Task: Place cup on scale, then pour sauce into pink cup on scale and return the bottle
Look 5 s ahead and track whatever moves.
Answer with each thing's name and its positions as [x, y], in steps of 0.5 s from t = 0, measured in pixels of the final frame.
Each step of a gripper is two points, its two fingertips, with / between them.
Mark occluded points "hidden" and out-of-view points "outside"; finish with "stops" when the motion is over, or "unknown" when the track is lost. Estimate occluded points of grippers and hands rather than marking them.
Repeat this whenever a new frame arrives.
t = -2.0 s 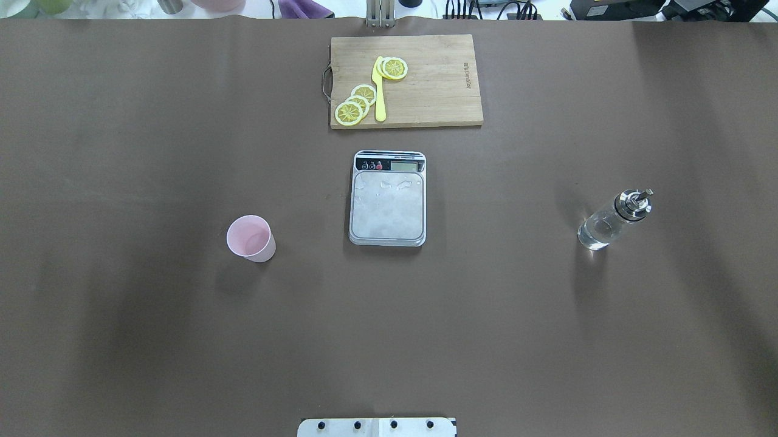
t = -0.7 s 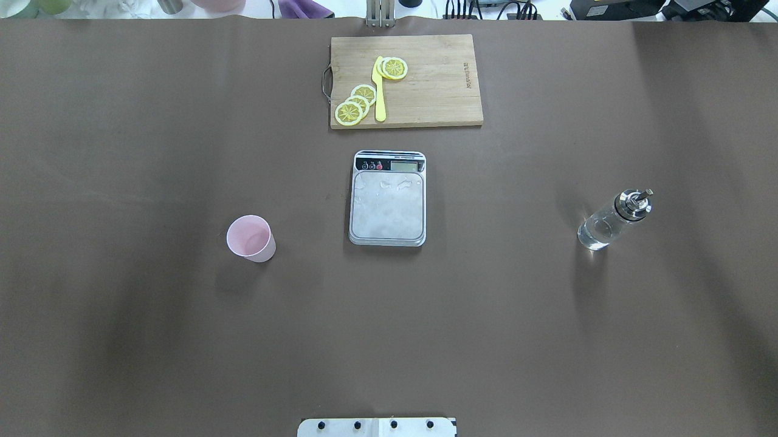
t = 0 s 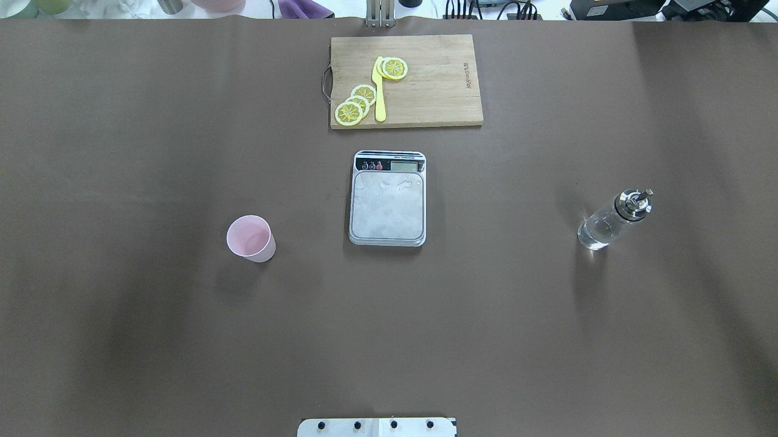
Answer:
pink plastic cup: [250, 238] [250, 238] [250, 238] [250, 238] [250, 238] [250, 238] [257, 235] [283, 224] [355, 189] [384, 181] [390, 188]
robot's left gripper: outside outside [111, 217]/[160, 217] [184, 243]/[229, 244] [200, 239]/[243, 239] [208, 237]/[244, 237] [226, 238]/[234, 238] [257, 226]/[258, 226] [335, 189]/[337, 188] [363, 182]/[364, 182] [367, 188]/[371, 187]

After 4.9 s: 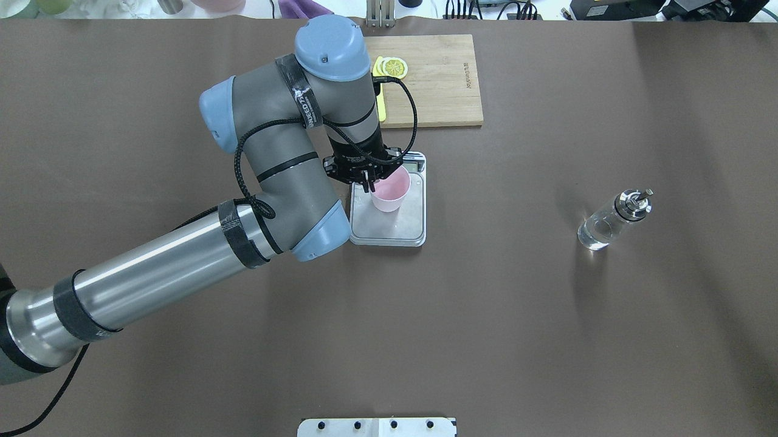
robot's left gripper: [368, 187]/[370, 187] [343, 185]/[371, 181] [251, 172]/[305, 163] [182, 134]/[240, 131] [121, 106]/[181, 108] [104, 99]/[165, 101] [98, 95]/[159, 98] stops
robot's right gripper: outside outside [771, 246]/outside [730, 252]/[750, 218] [715, 248]/[731, 214] [686, 237]/[700, 207] [657, 235]/[671, 204] [631, 231]/[646, 202] [615, 231]/[631, 201] [608, 236]/[623, 206] [597, 232]/[612, 202]

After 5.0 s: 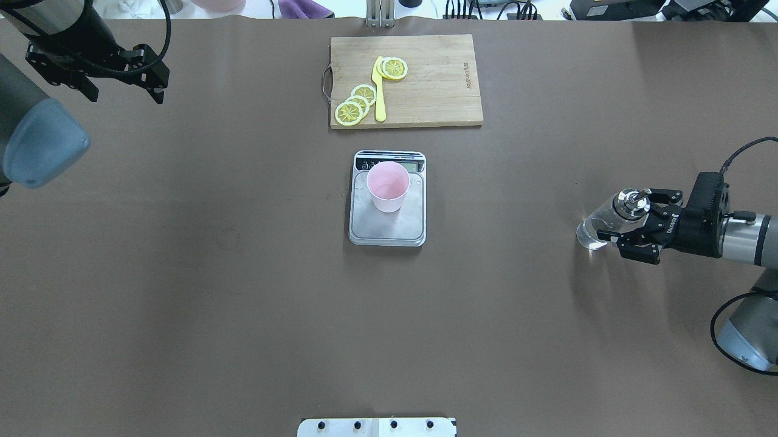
clear glass sauce bottle with metal spout: [613, 218] [601, 207] [589, 196] [542, 188] [490, 204] [481, 220] hidden hidden hidden hidden hidden
robot's left gripper: [98, 95]/[159, 98] [98, 96]/[159, 99] [88, 92]/[149, 97] [32, 82]/[93, 95] outside/[42, 86] outside/[1, 85] outside outside stops
robot's right gripper: [597, 231]/[611, 202] [592, 228]/[604, 203] [576, 209]/[591, 186] [523, 195]/[541, 173] [473, 213]/[495, 189] [467, 234]/[488, 207] [462, 233]/[481, 205] [450, 222]/[467, 193] [455, 212]/[469, 181] [464, 205]/[476, 174] [465, 199]/[474, 166]

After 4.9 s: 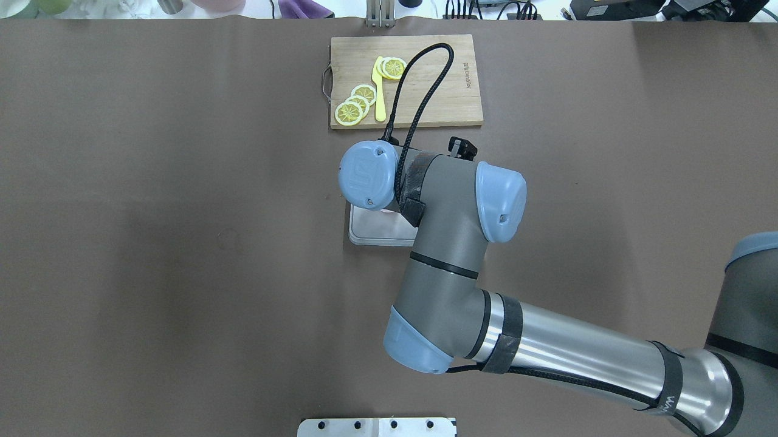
clear glass sauce bottle with metal spout: hidden [470, 177] [470, 172] [469, 166] [469, 161] [475, 158] [489, 155] [522, 153] [556, 151] [584, 153] [608, 156]
robot's right gripper: [463, 200]/[474, 168] [471, 193]/[478, 158] [477, 188]/[480, 153] [478, 180]/[479, 145] [482, 177]/[481, 141] [488, 173]/[486, 137] [492, 179]/[494, 142] [492, 189]/[505, 156] [532, 172]/[554, 143] [578, 164]/[602, 138] [609, 166]/[630, 140]

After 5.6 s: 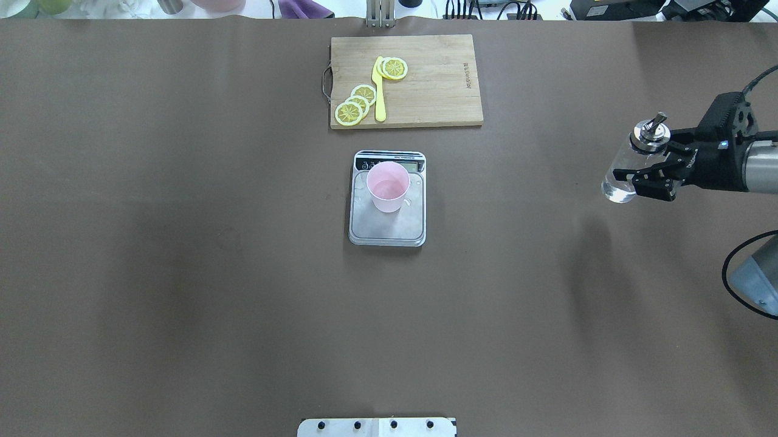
clear glass sauce bottle with metal spout: [636, 160] [639, 160] [644, 167] [649, 174] [649, 182] stops
robot's right gripper: [614, 172]/[631, 148] [616, 169]/[632, 146] [623, 177]/[638, 154] [629, 183]/[644, 161] [632, 189]/[650, 162] [652, 207]/[671, 175] [721, 218]/[740, 188] [767, 194]/outside outside [772, 131]/outside outside

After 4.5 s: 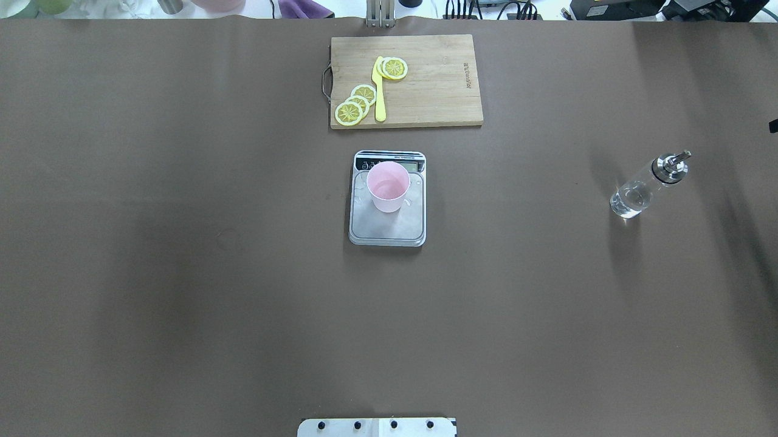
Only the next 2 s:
robot's right gripper: [773, 130]/outside outside outside outside outside

